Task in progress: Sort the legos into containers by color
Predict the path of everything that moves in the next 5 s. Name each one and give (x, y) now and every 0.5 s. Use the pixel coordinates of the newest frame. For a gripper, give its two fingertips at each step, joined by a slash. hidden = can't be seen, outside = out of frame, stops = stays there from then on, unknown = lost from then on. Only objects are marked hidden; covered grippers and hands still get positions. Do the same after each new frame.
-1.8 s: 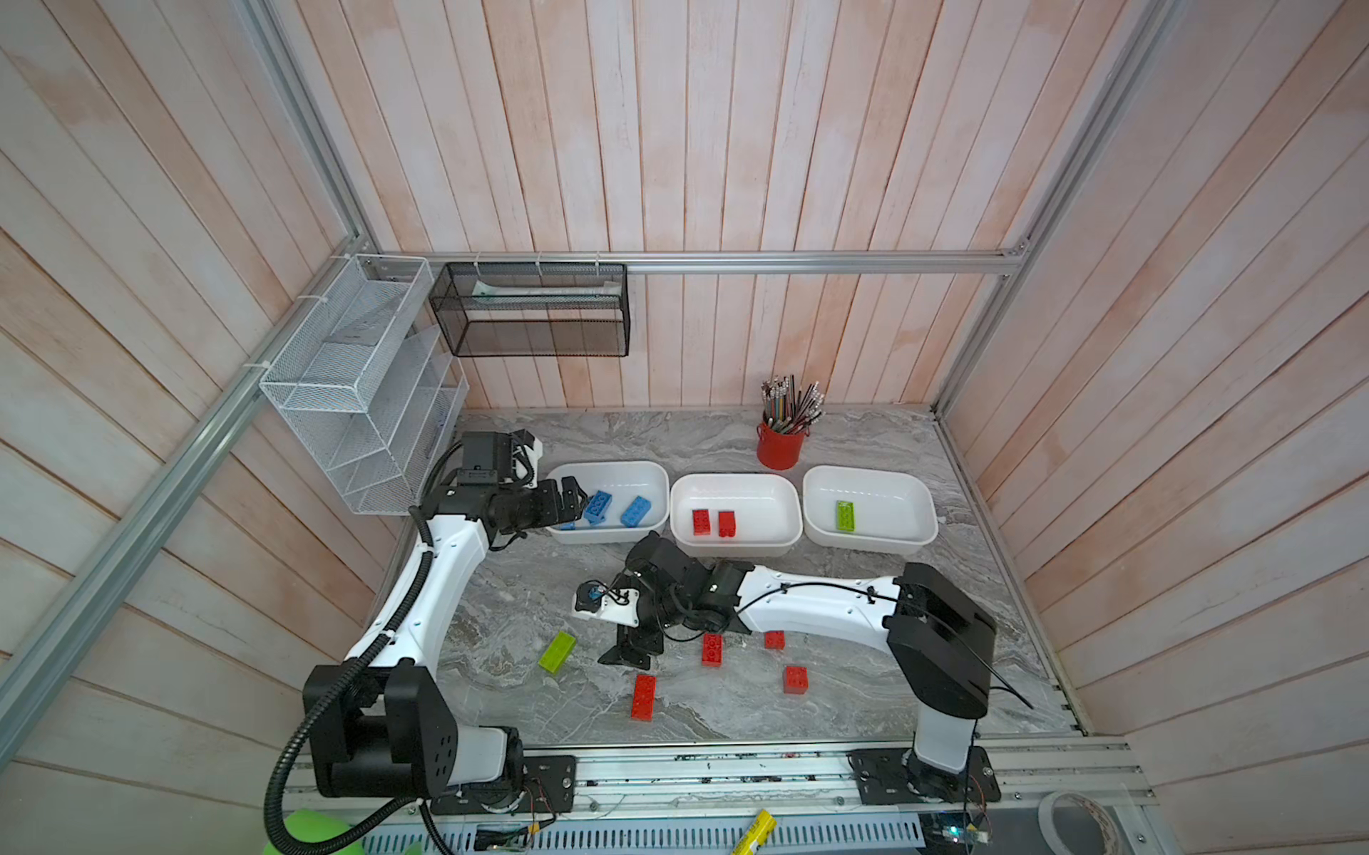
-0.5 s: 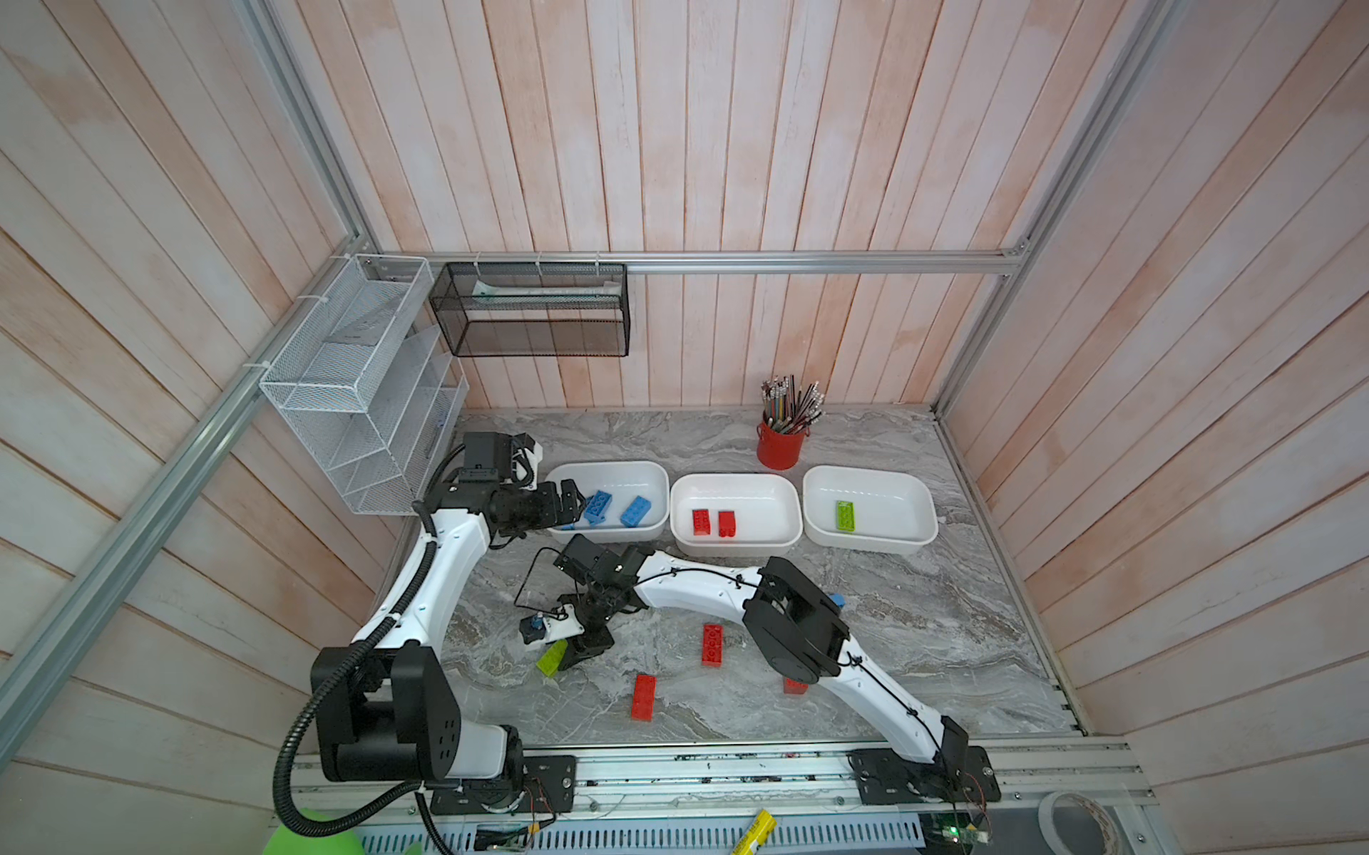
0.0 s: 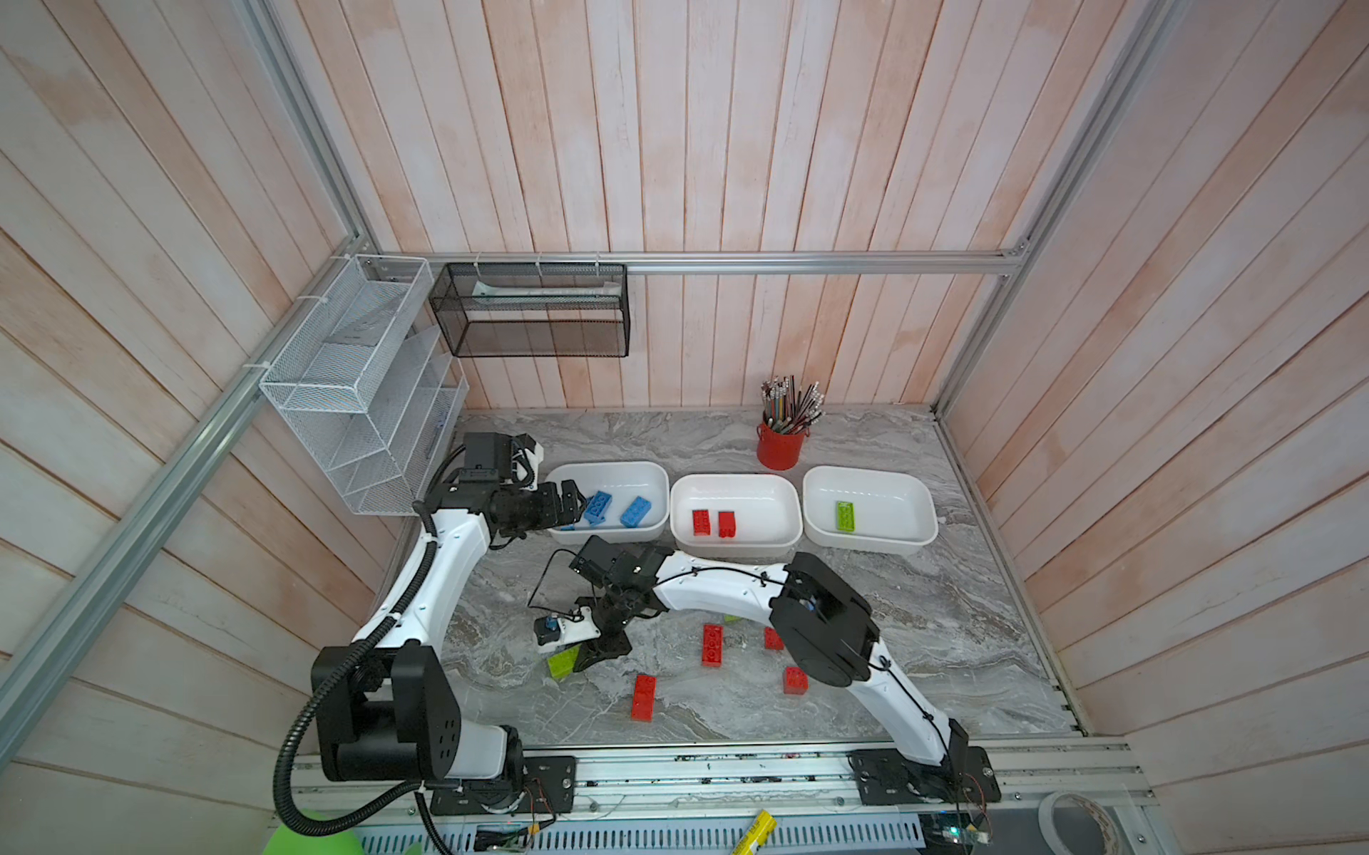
long green lego brick: (565, 660) (695, 560) (862, 489) (843, 498) (819, 515) stops
long red lego brick: (644, 695) (644, 695) (644, 695) (644, 695) (644, 695) (644, 695) (644, 695) (644, 695) (644, 695) (658, 654) hidden
robot's left gripper: (538, 514)/(585, 504) (562, 514)/(608, 506) (588, 511)/(634, 507) (600, 522)/(646, 520) (599, 542)/(646, 539) (602, 555)/(651, 556) (634, 598)/(683, 606) (625, 684)/(671, 695) (631, 699)/(661, 706) (646, 677)/(664, 681) (689, 515)/(705, 518)
robot's right gripper: (574, 670)/(569, 654) (699, 573)/(702, 556) (855, 503)/(870, 498) (841, 506)/(854, 503) (818, 515)/(838, 509) (807, 483)/(836, 470) (791, 535)/(827, 515) (783, 548)/(820, 527) (782, 549)/(818, 528) (782, 552)/(818, 530) (795, 537)/(833, 518)

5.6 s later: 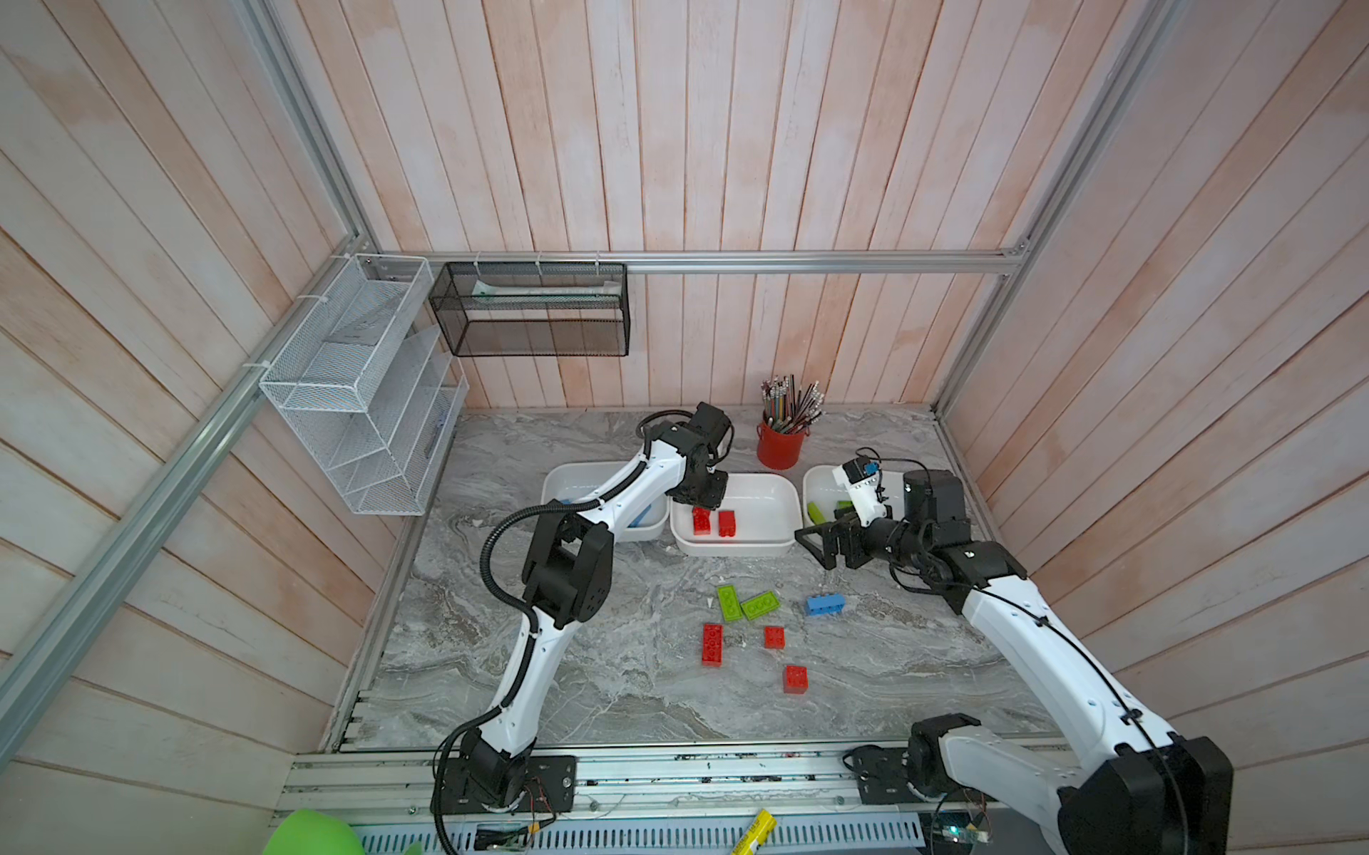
long red lego brick: (712, 643) (712, 643) (712, 643) (712, 643) (711, 635) (717, 601) hidden (708, 507) stops
robot's left gripper: (697, 499)/(715, 503) (696, 503)/(725, 510) (687, 614)/(723, 623) (690, 636)/(725, 645) (702, 647)/(723, 653) (706, 570)/(723, 574) (710, 499)/(727, 503) (697, 501)/(722, 507) (656, 487)/(696, 494) (616, 535)/(658, 536) (617, 534)/(660, 535)
robot's right gripper: (797, 534)/(835, 516) (797, 534)/(835, 516) (799, 533)/(837, 515) (800, 532)/(838, 513) (800, 532)/(838, 513) (799, 533)/(836, 514) (795, 534)/(831, 516) (778, 544)/(811, 525) (735, 572)/(767, 554) (705, 594)/(743, 581) (710, 605)/(734, 597)

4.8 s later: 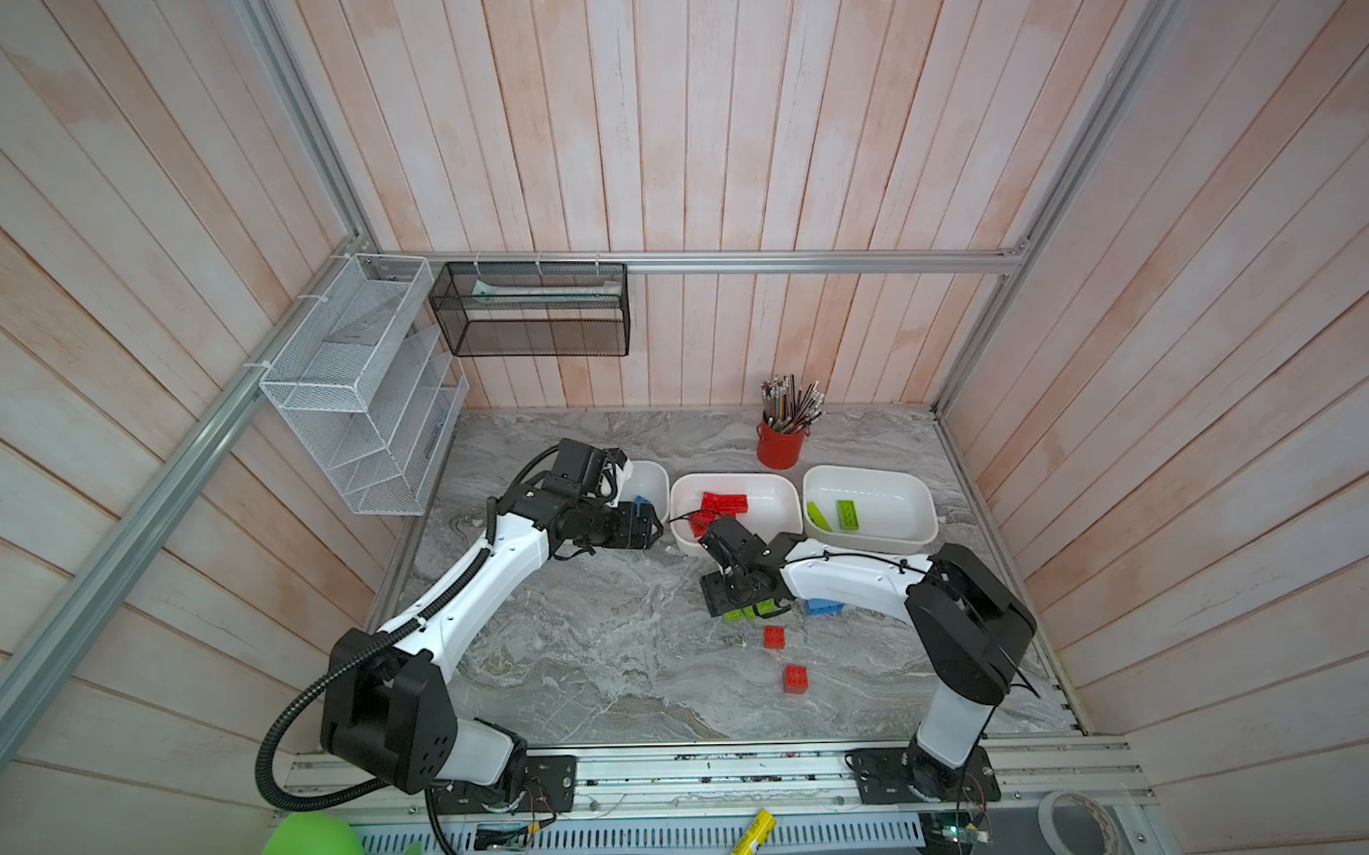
green lego brick: (729, 607) hidden hidden hidden hidden hidden (845, 509) (845, 509) (845, 509) (845, 509) hidden
green lego brick: (759, 605) (759, 605) (759, 605) (759, 605) (759, 605) (759, 605) (759, 605) (759, 605) (763, 607) (762, 600) (785, 532)
robot's right gripper: (708, 600)/(741, 589) (712, 605)/(727, 600) (780, 514)/(796, 514) (842, 504)/(857, 505) (831, 503)/(859, 504) (770, 552)/(798, 529) (758, 611)/(770, 574) (754, 620)/(762, 584) (753, 627)/(759, 593) (754, 614)/(757, 599) (781, 544)/(788, 529)

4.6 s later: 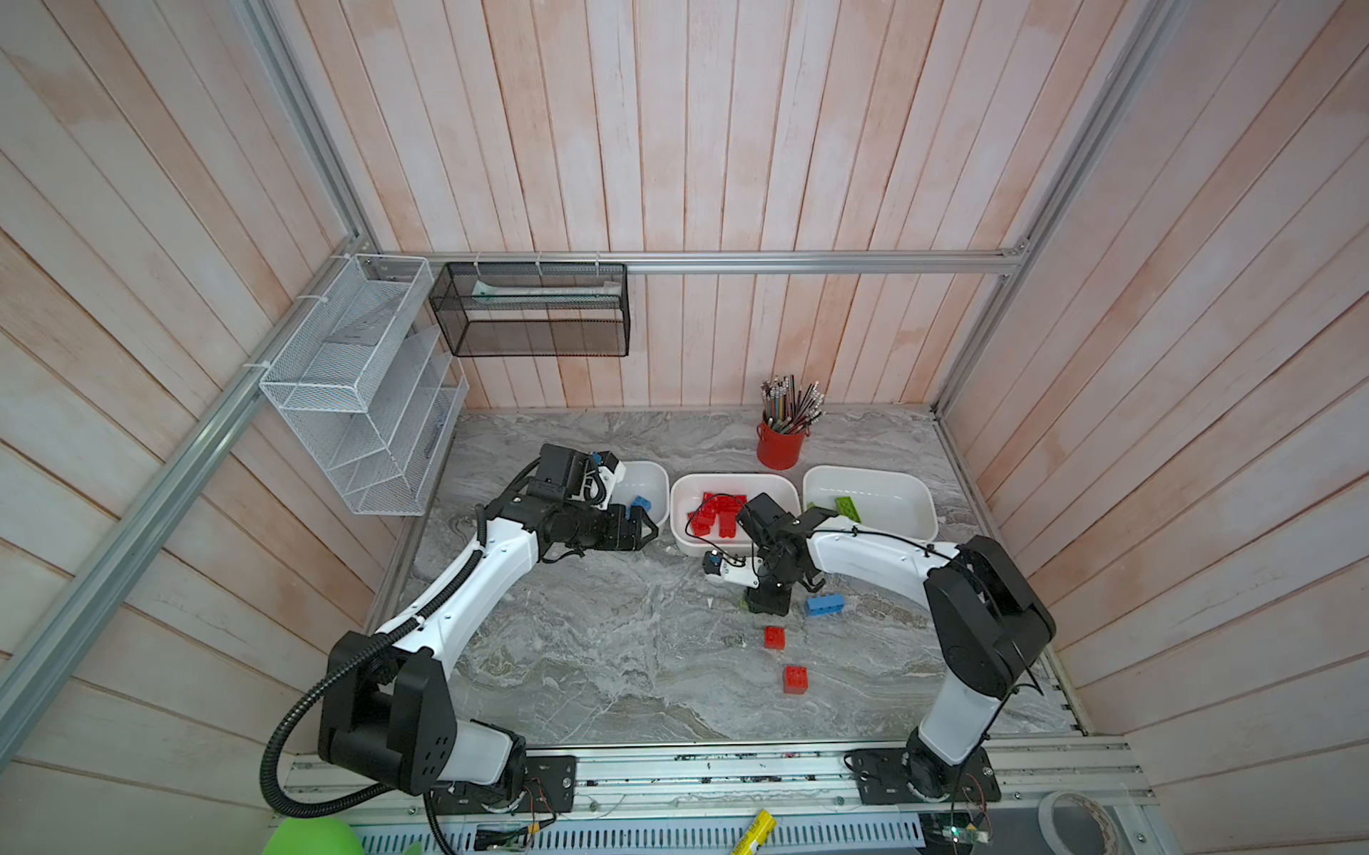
green lego brick: (762, 598) (785, 532) hidden hidden hidden (828, 513) (828, 513) hidden hidden (828, 513) (828, 513)
blue lego brick: (824, 605) (824, 605) (824, 605) (824, 605) hidden hidden (824, 605) (819, 594) (813, 575) (769, 543) (672, 489)
robot's left gripper: (617, 533)/(656, 533) (627, 529)/(664, 527) (640, 520)/(677, 519) (644, 518)/(680, 516) (643, 518)/(679, 517) (624, 518)/(661, 519) (621, 523)/(657, 524) (616, 526)/(653, 527) (611, 527)/(648, 527) (603, 525)/(640, 524) (598, 526)/(636, 525)
robot's right gripper: (753, 611)/(755, 596) (807, 525)/(816, 511) (847, 492)/(859, 484) (827, 500)/(842, 491) (816, 501)/(837, 484) (809, 610)/(826, 577) (821, 627)/(831, 595) (817, 614)/(822, 594) (816, 609)/(819, 598) (770, 524)/(774, 512) (665, 492)/(669, 482)

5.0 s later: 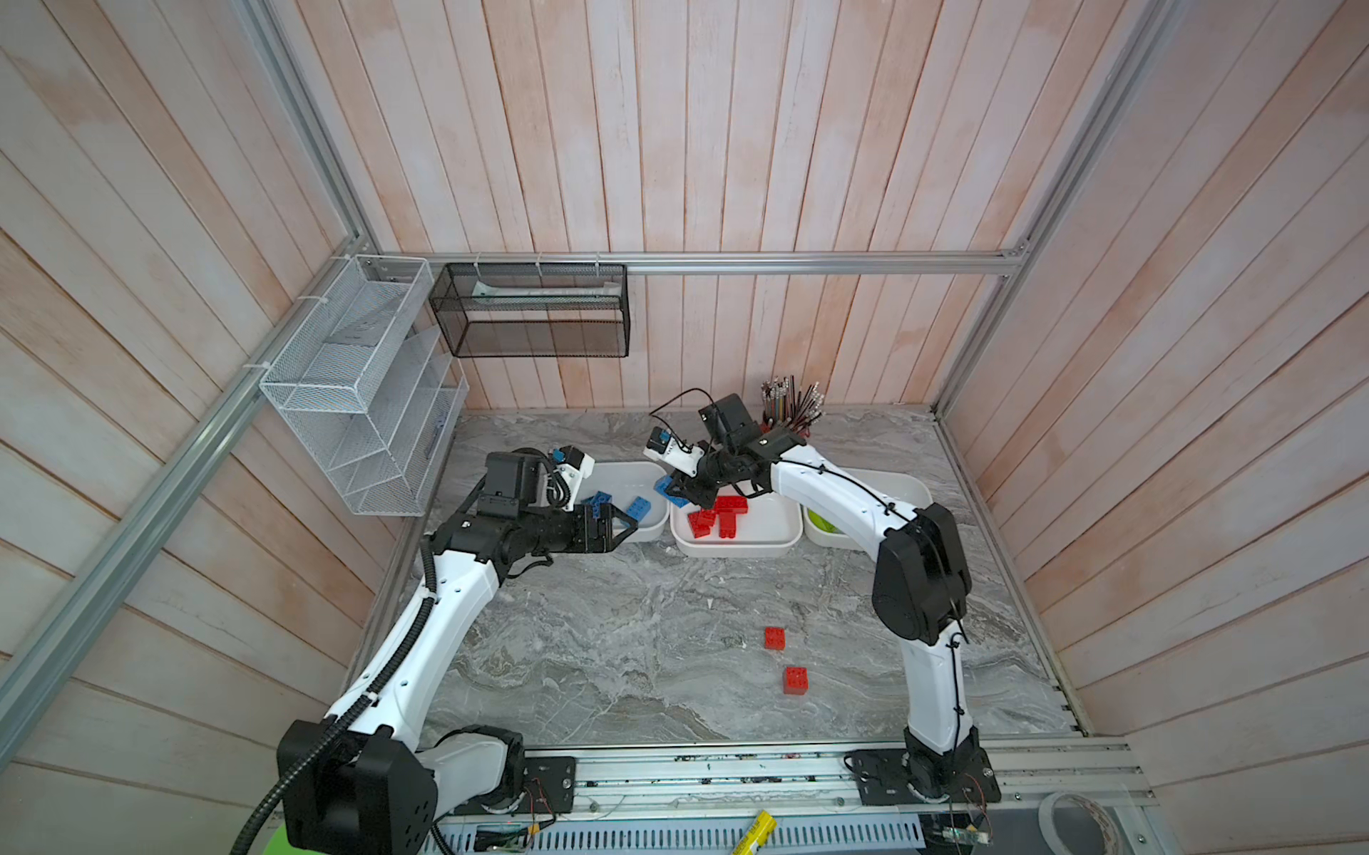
blue lego brick: (672, 489) (629, 481) (633, 511) (642, 514) stops
small red lego brick: (774, 637) (774, 637) (774, 637) (774, 637) (774, 637) (774, 637) (774, 637) hidden hidden hidden (759, 526)
robot's right gripper: (665, 492)/(669, 482) (622, 481)/(627, 473) (625, 507)/(634, 498) (639, 492)/(655, 475) (752, 544)/(776, 526) (753, 618)/(785, 608) (759, 635)/(793, 633) (764, 637)/(784, 636) (751, 564)/(768, 563) (751, 509)/(766, 508) (746, 518)/(771, 515)

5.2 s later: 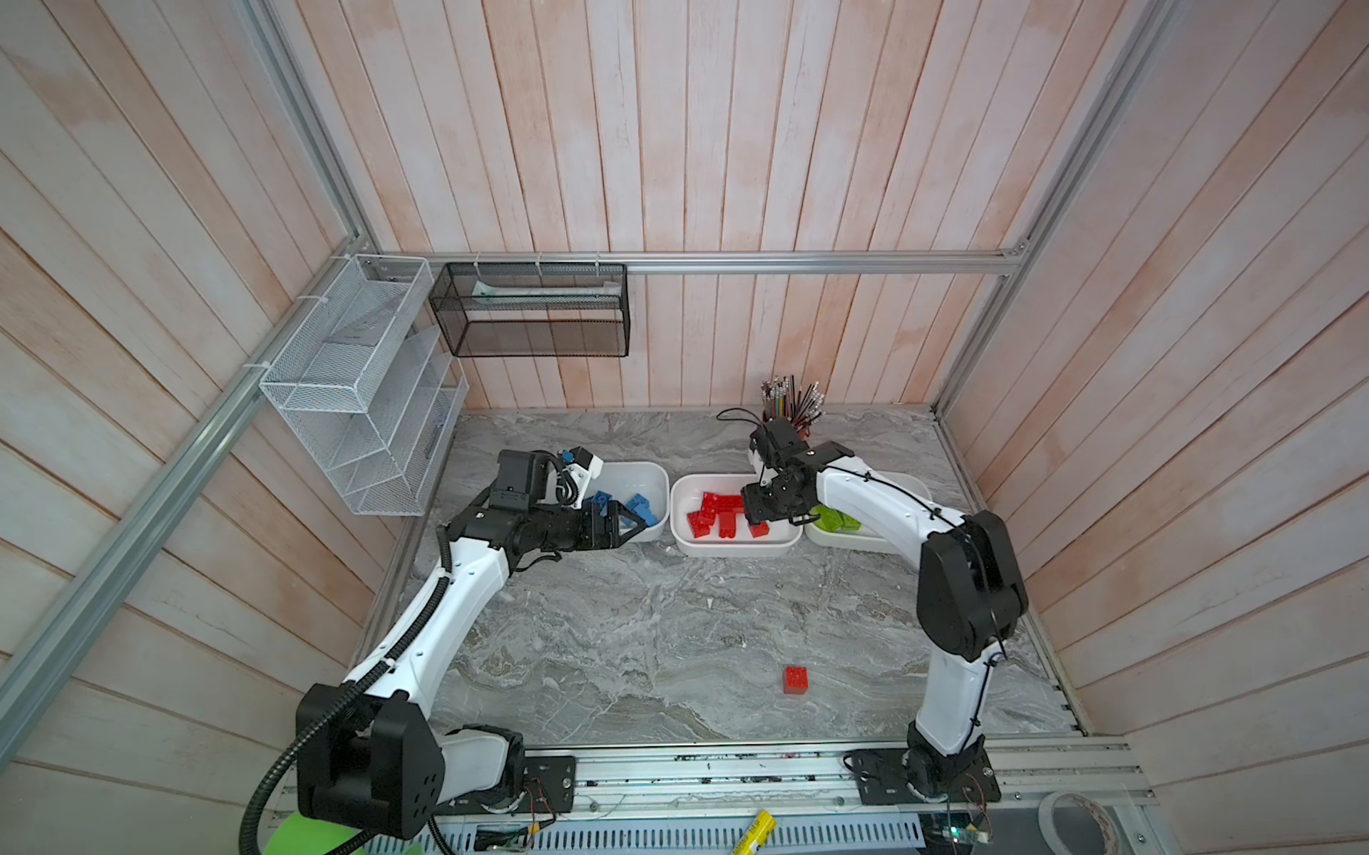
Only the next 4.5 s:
small red lego brick: (796, 678) (796, 678) hidden hidden hidden hidden (770, 504) stops
robot's left gripper: (609, 529)/(644, 525) (622, 525)/(654, 522) (627, 546)/(658, 542) (625, 545)/(657, 542) (622, 544)/(653, 540) (620, 542)/(652, 537) (605, 531)/(640, 525) (517, 506)/(562, 494) (482, 528)/(530, 515) (494, 518)/(544, 511)
robot's right gripper: (745, 514)/(775, 508) (770, 617)/(808, 604) (782, 682)/(823, 677) (787, 683)/(805, 682) (763, 540)/(780, 539) (750, 519)/(767, 516) (754, 498)/(788, 489) (866, 488)/(919, 490) (886, 516)/(940, 527) (878, 513)/(932, 523)

